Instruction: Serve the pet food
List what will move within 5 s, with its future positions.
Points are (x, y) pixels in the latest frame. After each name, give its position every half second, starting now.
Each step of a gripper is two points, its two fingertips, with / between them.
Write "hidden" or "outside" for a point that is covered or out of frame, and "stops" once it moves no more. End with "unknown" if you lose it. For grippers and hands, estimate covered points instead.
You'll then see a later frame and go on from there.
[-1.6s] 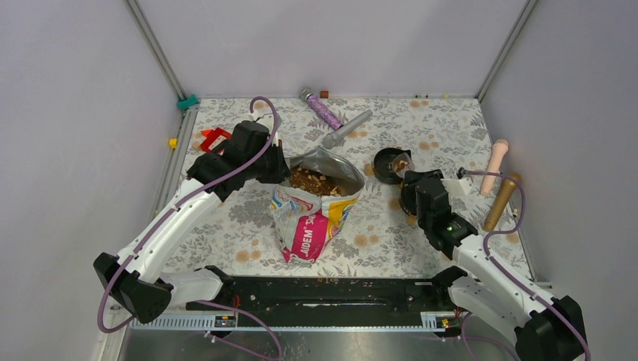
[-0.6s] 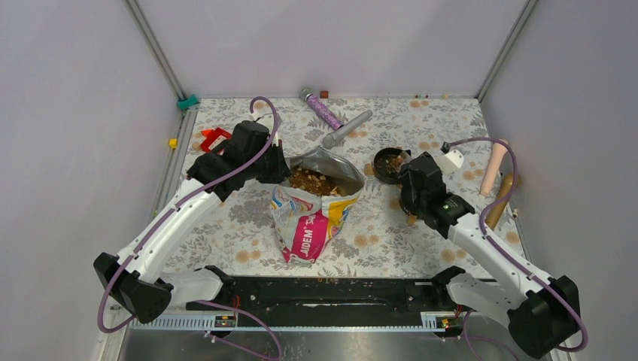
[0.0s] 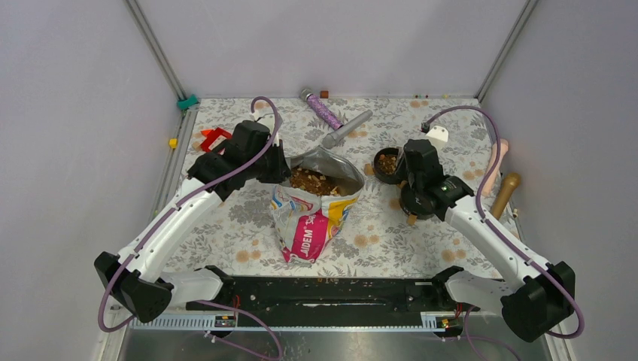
clear plastic scoop: (402, 163) (394, 156) (385, 150) (369, 162) (350, 182) hidden hidden (321, 183) (327, 185) (334, 186) (335, 186)
robot's right gripper: (401, 161)/(408, 163) (406, 166)/(413, 168) (406, 152)/(413, 154) (366, 170)/(370, 170) (363, 180)/(370, 180) (349, 183)/(357, 184) (335, 195)/(341, 198) (338, 180)/(341, 185) (351, 187)/(353, 192) (364, 186)/(365, 191) (362, 188)/(362, 193)

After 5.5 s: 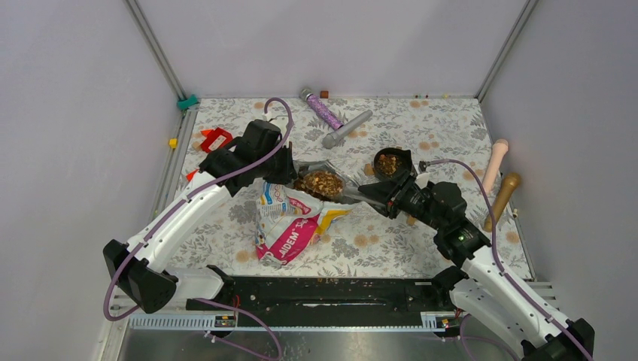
clear plastic scoop: (331, 185) (334, 182) (337, 178) (344, 168) (362, 153) (384, 146) (402, 155) (407, 165) (404, 170) stops
robot's right gripper: (359, 187)/(359, 192) (363, 185)/(363, 190) (368, 183)/(367, 188) (372, 174)/(371, 179) (386, 160)/(385, 165) (407, 152)/(406, 157) (419, 161)/(419, 167) (419, 171)/(420, 177) (416, 175)/(417, 180) (415, 170)/(416, 176) (413, 166)/(415, 172)

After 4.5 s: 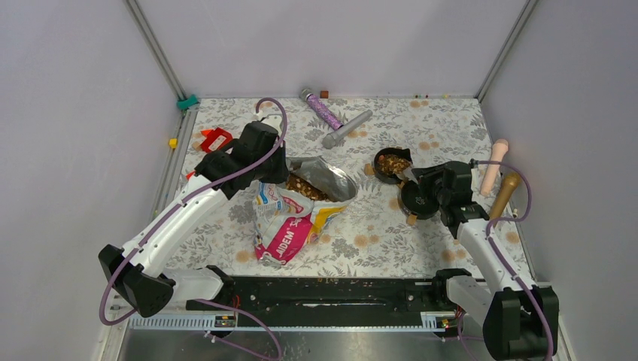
clear plastic scoop: (403, 170) (403, 168) (403, 167) (405, 168) (405, 167) (408, 170) (409, 170) (409, 170) (412, 170) (412, 166) (413, 161)
robot's right gripper: (415, 170)/(416, 176) (412, 165)/(415, 171) (413, 164)/(416, 170) (417, 168)/(420, 174) (414, 160)/(417, 166) (421, 166)/(425, 171) (420, 163)/(424, 168) (419, 160)/(423, 166) (422, 161)/(427, 166) (419, 159)/(424, 164) (419, 153)/(424, 158)

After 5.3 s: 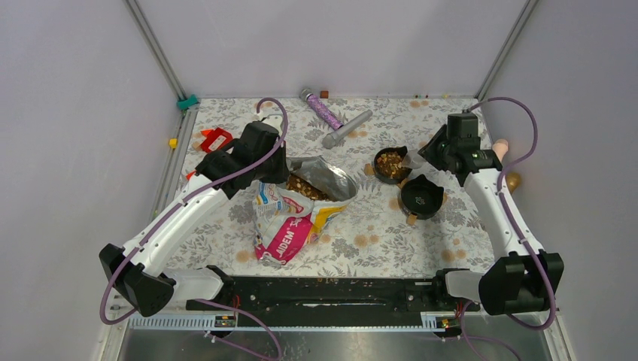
clear plastic scoop: (414, 161) (417, 159) (415, 160) (407, 158) (380, 154) (343, 183) (345, 179) hidden hidden (308, 190) (314, 189)
robot's right gripper: (421, 151)/(427, 156) (423, 150)/(429, 154) (420, 154)/(426, 158) (417, 152)/(423, 155) (403, 150)/(407, 153) (362, 176)/(367, 178) (343, 169)/(351, 170) (328, 189)/(335, 190) (322, 198)/(327, 201) (322, 189)/(324, 193) (342, 184)/(344, 188)

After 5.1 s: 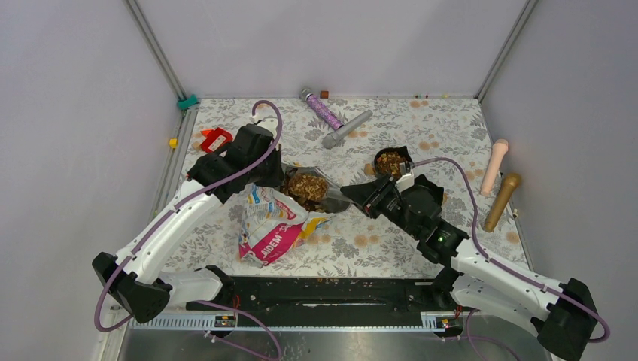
clear plastic scoop: (316, 188) (318, 188) (320, 186) (322, 188) (323, 195) (325, 194) (326, 193) (328, 192) (332, 189) (338, 183) (350, 173)
robot's right gripper: (342, 187)/(344, 191) (344, 188)/(346, 192) (351, 186)/(352, 189) (344, 190)/(346, 193) (347, 191)/(349, 194) (353, 191)/(355, 194) (351, 195)/(352, 199) (358, 194)/(358, 197) (363, 193)/(362, 196) (369, 189)/(368, 192) (379, 182)/(378, 185)

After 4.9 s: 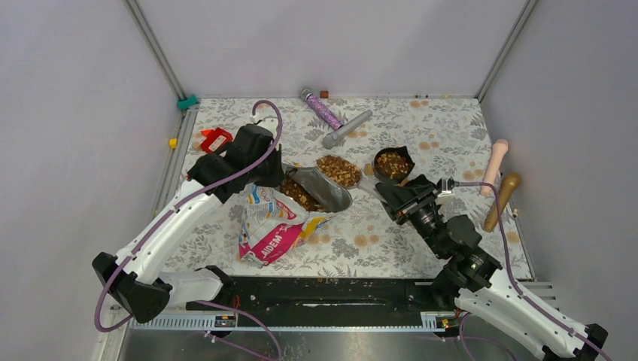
clear plastic scoop: (346, 175) (378, 166) (410, 168) (426, 180) (437, 194) (443, 200) (442, 201) (438, 202) stops
robot's right gripper: (377, 183)/(376, 187) (408, 176)/(406, 180) (436, 183)/(435, 187) (445, 199)/(446, 205) (455, 211)/(456, 216) (455, 211)/(455, 217) (455, 211)/(456, 217) (449, 211)/(451, 217) (448, 210)/(450, 216) stops

